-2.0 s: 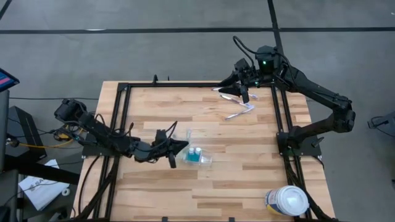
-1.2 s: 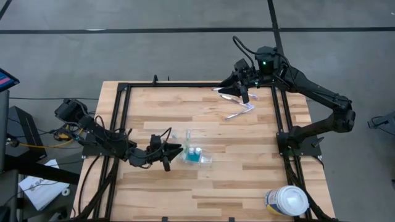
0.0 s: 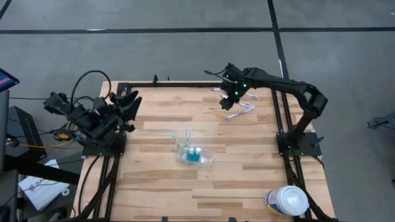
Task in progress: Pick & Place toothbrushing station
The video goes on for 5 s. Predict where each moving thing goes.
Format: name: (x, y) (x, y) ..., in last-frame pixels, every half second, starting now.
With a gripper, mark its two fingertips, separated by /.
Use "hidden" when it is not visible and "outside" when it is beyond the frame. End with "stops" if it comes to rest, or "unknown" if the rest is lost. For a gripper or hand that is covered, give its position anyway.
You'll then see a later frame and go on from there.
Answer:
purple and white toothbrush: (240, 113) (240, 113) (240, 113) (240, 113) (239, 112) (239, 112) (229, 111) (215, 111) (194, 111) (198, 102) (196, 104)
purple and white toothbrush: (235, 101) (235, 101) (235, 101) (235, 101) (235, 101) (235, 101) (227, 100) (215, 100) (197, 102) stops
robot's left gripper: (138, 91)/(140, 97) (131, 86)/(137, 90) (118, 78)/(124, 82) (120, 80)/(124, 83) (119, 80)/(124, 83) (119, 80)/(123, 83) (118, 80)/(123, 83) (119, 80)/(123, 83) (120, 81)/(124, 83) (133, 89)/(136, 92) (151, 91)/(151, 93)
robot's right gripper: (222, 108)/(225, 106) (239, 100)/(244, 102) (243, 101)/(248, 103) (248, 109)/(254, 112) (238, 111)/(243, 116) (231, 112)/(234, 117) (230, 113)/(230, 113) (206, 119)/(206, 119) (192, 118)/(192, 118) (196, 113)/(196, 113) (202, 118)/(202, 118)

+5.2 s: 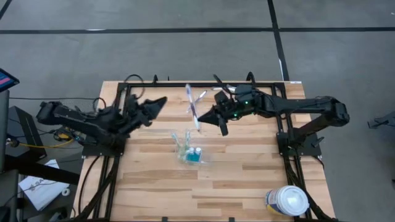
purple and white toothbrush: (193, 107) (189, 108) (186, 110) (184, 111) (184, 112) (188, 114) (191, 115) (190, 113) (196, 113) (207, 115) (207, 122)
robot's left gripper: (167, 97)/(166, 98) (177, 89)/(174, 92) (178, 91)/(176, 93) (177, 90)/(177, 91) (178, 94)/(178, 94) (181, 97)/(181, 97) (191, 98)/(191, 98) (186, 94)/(186, 94) (185, 91)/(184, 91) (161, 71)/(160, 74) (163, 74)/(162, 77)
robot's right gripper: (198, 119)/(198, 119) (189, 125)/(189, 125) (189, 121)/(189, 121) (189, 121)/(189, 121) (191, 117)/(189, 112) (191, 109)/(189, 104) (184, 107)/(183, 104) (187, 101)/(185, 99) (186, 102)/(186, 101) (201, 104)/(201, 104) (207, 114)/(207, 114)

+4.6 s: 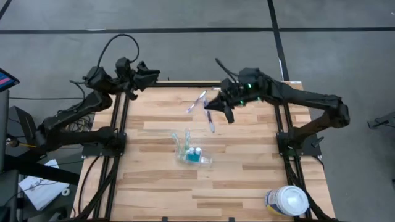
purple and white toothbrush: (209, 115) (207, 124) (202, 139) (204, 146) (206, 148) (208, 150) (206, 150) (203, 149) stops
robot's left gripper: (160, 71)/(158, 74) (164, 76)/(163, 78) (165, 79)/(163, 82) (165, 82)/(163, 85) (168, 87)/(166, 90) (168, 87)/(166, 90) (168, 87)/(166, 90) (168, 87)/(166, 90) (177, 93)/(177, 95) stops
robot's right gripper: (205, 106)/(205, 106) (206, 115)/(206, 115) (200, 131)/(200, 131) (200, 137)/(200, 137) (207, 141)/(207, 141) (207, 142)/(207, 142) (205, 145)/(207, 141) (203, 146)/(205, 140) (210, 102)/(213, 99) (229, 89)/(236, 87) (220, 88)/(226, 87)

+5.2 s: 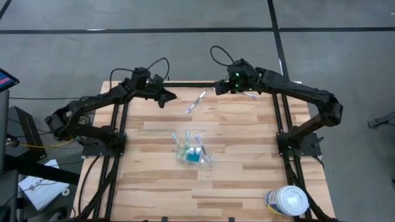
purple and white toothbrush: (197, 102) (197, 102) (197, 102) (195, 102) (194, 103) (192, 104) (192, 91) (194, 81) (203, 79) (204, 78) (207, 79)
robot's left gripper: (176, 96)/(177, 98) (183, 111)/(184, 113) (187, 106)/(189, 108) (188, 111)/(190, 113) (188, 112)/(189, 113) (190, 103)/(190, 103) (182, 88)/(182, 88) (193, 79)/(193, 79) (202, 75)/(202, 75) stops
robot's right gripper: (216, 87)/(222, 86) (213, 84)/(218, 82) (212, 86)/(217, 83) (212, 82)/(216, 80) (213, 76)/(216, 74) (212, 75)/(214, 72) (207, 86)/(210, 78) (202, 86)/(204, 78) (201, 85)/(203, 77) (201, 84)/(203, 78) (202, 80)/(202, 80)

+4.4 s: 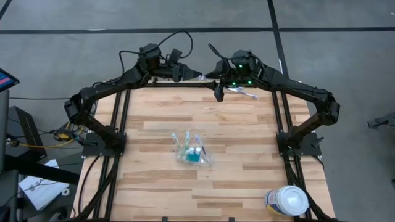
purple and white toothbrush: (203, 78) (207, 79) (210, 81) (213, 94) (214, 125) (216, 145) (219, 149) (216, 148) (212, 146) (208, 147) (205, 149)
robot's left gripper: (202, 75)/(202, 75) (202, 73)/(202, 73) (194, 60)/(194, 62) (179, 46)/(179, 50) (179, 49)/(179, 52) (182, 61)/(182, 65) (192, 78)/(191, 82) (191, 74)/(191, 78) stops
robot's right gripper: (201, 84)/(203, 78) (202, 80)/(202, 80) (204, 80)/(204, 80) (217, 77)/(217, 77) (221, 112)/(221, 112) (217, 151)/(217, 151) (221, 148)/(221, 148) (218, 140)/(218, 140) (211, 142)/(211, 142) (208, 145)/(208, 145) (204, 146)/(204, 146)

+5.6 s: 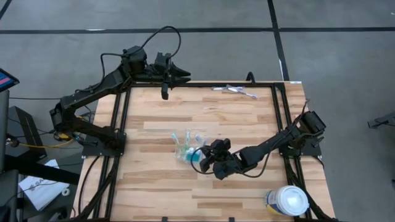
robot's left gripper: (191, 75)/(190, 80) (191, 75)/(190, 80) (191, 75)/(190, 79) (192, 79)/(193, 81) (207, 88)/(207, 91) (209, 88)/(210, 91) (211, 83)/(212, 86) (200, 61)/(202, 64) (191, 52)/(193, 55) (190, 61)/(192, 64) (191, 62)/(192, 65)
robot's right gripper: (201, 148)/(203, 146) (199, 152)/(205, 147) (207, 152)/(214, 147) (226, 113)/(234, 109) (238, 78)/(246, 75) (236, 76)/(243, 71) (245, 83)/(253, 79) (238, 91)/(244, 86) (243, 95)/(250, 92) (241, 106)/(249, 102) (247, 104)/(255, 102)

